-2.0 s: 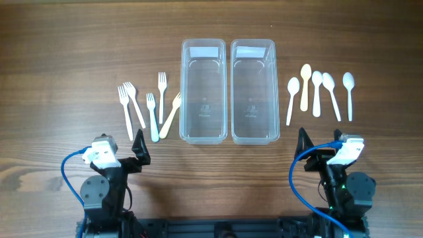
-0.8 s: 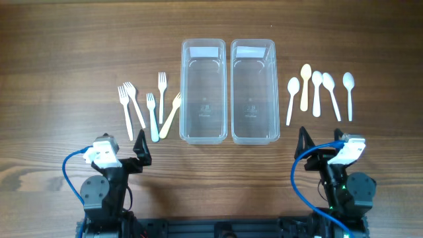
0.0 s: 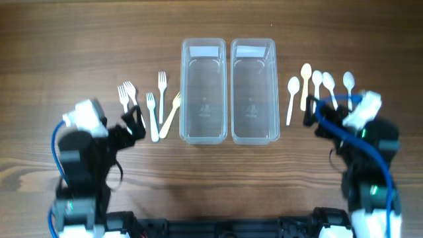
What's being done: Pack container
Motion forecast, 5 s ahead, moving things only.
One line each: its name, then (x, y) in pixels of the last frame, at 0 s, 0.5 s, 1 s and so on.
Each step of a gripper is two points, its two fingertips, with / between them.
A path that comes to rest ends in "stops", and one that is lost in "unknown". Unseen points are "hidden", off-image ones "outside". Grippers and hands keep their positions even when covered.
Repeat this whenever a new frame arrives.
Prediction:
white plastic spoon: (291, 100) (291, 100) (291, 100) (291, 100) (293, 98) (288, 97) (270, 101) (252, 105) (245, 106) stops
robot's left gripper: (106, 117)/(136, 107) (105, 92)/(136, 80) stops
robot's right gripper: (310, 96)/(338, 105) (304, 67)/(336, 73) (290, 96)/(312, 103) (287, 99)/(301, 103) (292, 103)/(296, 104) (305, 76)/(306, 76) (251, 92)/(253, 92) (261, 75)/(283, 77) (301, 78)/(322, 84) (297, 83)/(312, 87) (298, 86)/(309, 88)

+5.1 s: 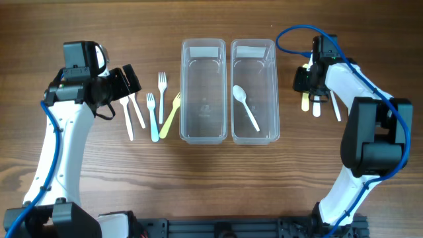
yellow plastic spoon: (305, 87) (287, 84) (259, 78) (248, 96) (248, 101) stops
wide-handled white spoon: (317, 93) (317, 93) (317, 93) (317, 93) (317, 93) (317, 93) (316, 93) (316, 94) (305, 94) (266, 76) (257, 95)
robot's right gripper: (299, 86)/(308, 88) (303, 83)/(305, 83) (262, 67)/(265, 67) (240, 88)/(258, 87) (320, 57)/(352, 61) (311, 91)/(330, 94) (315, 92)/(323, 93) (315, 94)/(318, 94) (312, 90)/(314, 91) (271, 69)/(273, 69) (238, 88)/(254, 88)

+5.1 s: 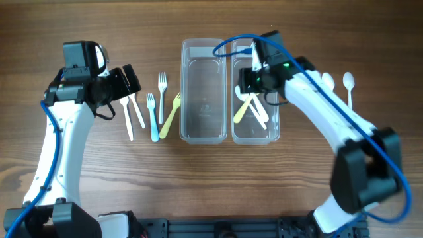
white plastic spoon: (332, 95) (332, 95) (332, 95) (332, 95) (331, 96) (323, 72) (277, 66) (242, 86) (237, 99) stops
robot's right gripper: (240, 83)/(258, 82) (339, 56)/(365, 59) (326, 95)/(343, 94) (325, 96)/(338, 95) (330, 95)/(334, 95) (324, 88)/(325, 88) (265, 55)/(266, 55) (238, 84)/(256, 84) (351, 50)/(378, 59) (349, 85)/(368, 93) (346, 92)/(358, 97)

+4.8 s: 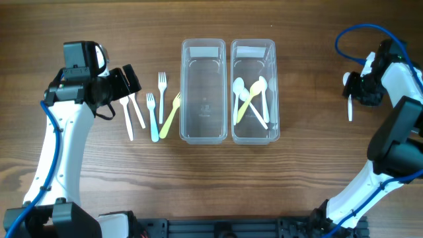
white plastic spoon: (349, 95) (343, 82) (336, 67) (329, 52) (270, 84) (253, 100) stops
robot's left gripper: (106, 92)/(136, 80) (106, 92)/(136, 80) (106, 92)/(136, 80) (106, 92)/(136, 80) (106, 92)/(136, 80) (106, 92)/(136, 80) (128, 96)/(154, 83) (107, 114)/(133, 99) (107, 115)/(132, 111) (113, 111)/(130, 110) (117, 110)/(132, 108)
robot's right gripper: (345, 94)/(359, 99) (344, 95)/(356, 100) (346, 101)/(347, 101) (325, 58)/(326, 58) (249, 96)/(250, 96) (260, 55)/(289, 54) (352, 60)/(380, 78) (345, 64)/(371, 83) stops

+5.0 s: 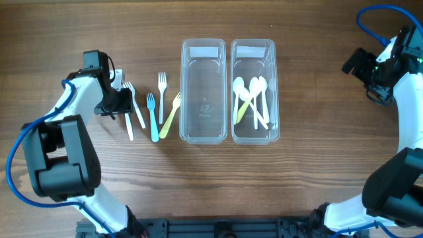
white plastic fork: (126, 112) (124, 114) (120, 108) (174, 106) (206, 104) (206, 104) (206, 104) (206, 104) (206, 104) (201, 106) (200, 104)
white plastic fork: (135, 104) (136, 104) (137, 104) (137, 104) (137, 104) (137, 104) (137, 104) (136, 108) (148, 79) (195, 90) (204, 90)
robot's left gripper: (117, 110)/(132, 108) (124, 112)/(126, 112) (121, 104)/(122, 104) (211, 78)/(214, 79) (202, 83)/(214, 85) (123, 102)/(141, 96) (129, 102)/(144, 98) (135, 103)/(139, 103) (140, 77)/(140, 77) (210, 79)/(214, 80) (177, 70)/(196, 71)

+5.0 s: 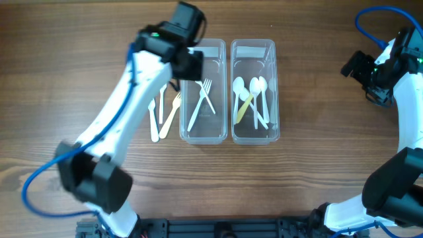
light blue plastic fork: (153, 117) (153, 117) (148, 121) (152, 100) (170, 83) (202, 100) (206, 101) stops
white plastic fork: (162, 97) (162, 97) (162, 97) (162, 97) (162, 97) (162, 97) (162, 97) (162, 97) (171, 97) (192, 97) (210, 97)
robot's left gripper: (177, 70)/(196, 71) (136, 101)/(151, 98) (143, 118)/(155, 116) (150, 122)/(151, 122) (185, 65)/(186, 65) (191, 80)/(207, 82) (136, 75)/(157, 73) (151, 88)/(167, 88) (159, 93)/(164, 93) (162, 64)/(162, 64) (206, 85)/(216, 88)

